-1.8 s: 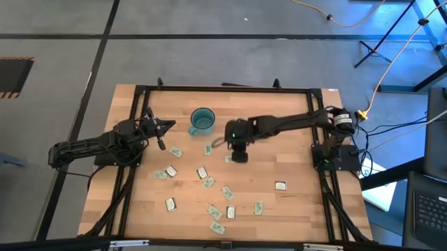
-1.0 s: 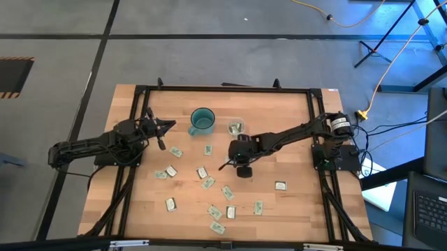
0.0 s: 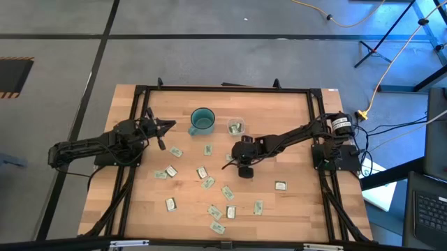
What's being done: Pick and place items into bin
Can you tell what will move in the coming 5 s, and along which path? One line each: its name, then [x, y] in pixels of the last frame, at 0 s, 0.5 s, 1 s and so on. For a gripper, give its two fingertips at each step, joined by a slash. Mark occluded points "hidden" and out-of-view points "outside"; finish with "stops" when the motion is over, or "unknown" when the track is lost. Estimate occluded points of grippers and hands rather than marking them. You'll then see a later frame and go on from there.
green packet: [232, 158] [230, 138] [232, 129] stops
robot's right gripper: [238, 160]/[238, 160] [236, 147]/[236, 147] [238, 122]/[238, 122] [242, 125]/[242, 125] [240, 126]/[240, 126] [239, 128]/[239, 127] [244, 132]/[245, 129] [266, 161]/[266, 158] [277, 182]/[278, 179] [280, 185]/[282, 183] [275, 188]/[278, 184]

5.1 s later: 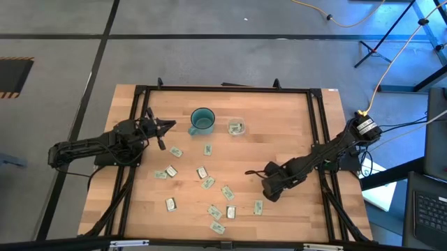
robot's left gripper: [176, 121]/[176, 122] [175, 121]/[176, 122] [175, 121]/[176, 122] [175, 121]/[176, 122] [175, 121]/[176, 122] [175, 121]/[176, 122] [175, 121]/[176, 122] [176, 122]/[176, 122] [178, 130]/[178, 130] [182, 138]/[181, 144] [199, 148]/[199, 154]
robot's right gripper: [275, 188]/[279, 183] [277, 185]/[278, 184] [272, 183]/[272, 182] [245, 154]/[245, 154] [231, 122]/[231, 121] [232, 126]/[232, 125] [233, 127]/[233, 126] [233, 129]/[235, 126] [248, 143]/[249, 139] [257, 145]/[258, 141] [257, 145]/[258, 140]

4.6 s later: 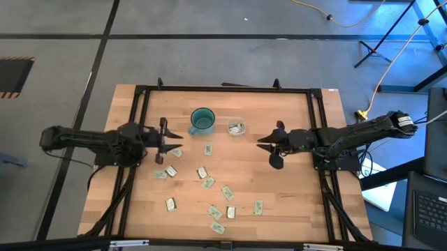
green packet: [208, 150] [208, 150] [208, 150] [208, 150] [208, 150] [210, 149] [221, 142] [233, 131] [237, 127] hidden hidden
robot's left gripper: [184, 138]/[183, 145] [203, 153]/[202, 158] [211, 152]/[211, 156] [210, 152]/[209, 156] [208, 154]/[208, 155] [209, 155]/[209, 155] [225, 148]/[225, 148] [238, 137]/[238, 137] [241, 132]/[241, 132] [239, 124]/[239, 124] [238, 124]/[238, 125]

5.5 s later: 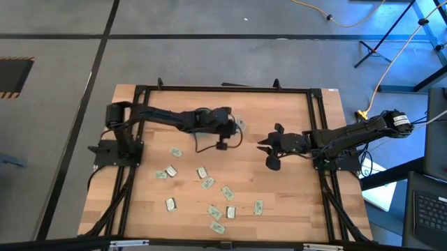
white packet with dark edges: [202, 172] [202, 172] [202, 172] [202, 172] [203, 173] [217, 166] [240, 127] stops
robot's left gripper: [237, 129]/[237, 131] [208, 161]/[206, 164] [203, 167]/[201, 170] [202, 169]/[200, 171] [201, 170]/[201, 170] [216, 162]/[216, 162] [238, 125]/[238, 125] [236, 122]/[236, 122] [234, 121]/[234, 122] [234, 122]/[234, 125] [217, 166]/[215, 169]

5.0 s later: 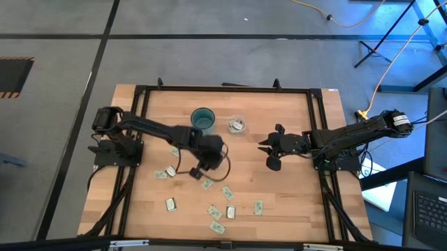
green packet: [208, 183] [208, 183] [210, 183] [211, 177] [231, 134] [234, 122] stops
robot's left gripper: [217, 166]/[215, 169] [215, 179]/[212, 182] [214, 180]/[212, 182] [214, 178]/[214, 178] [240, 125]/[240, 125] [241, 114]/[241, 114] [237, 119]/[237, 119] [237, 115]/[238, 119] [225, 152]/[223, 156] [228, 182]/[224, 186] [229, 188]/[226, 191]

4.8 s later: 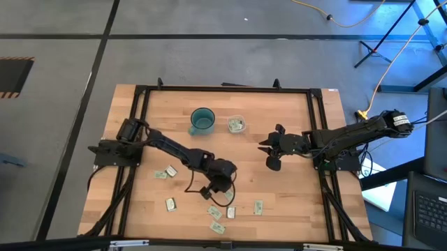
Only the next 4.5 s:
green packet: [228, 192] [228, 193] [229, 193] [232, 164] [235, 134] [235, 122] stops
robot's left gripper: [230, 188]/[226, 191] [229, 188]/[227, 190] [227, 189]/[227, 189] [230, 185]/[230, 186] [241, 138]/[241, 138] [237, 118]/[237, 118] [235, 123]/[235, 123] [234, 120]/[234, 123] [212, 139]/[211, 142] [181, 152]/[181, 156]

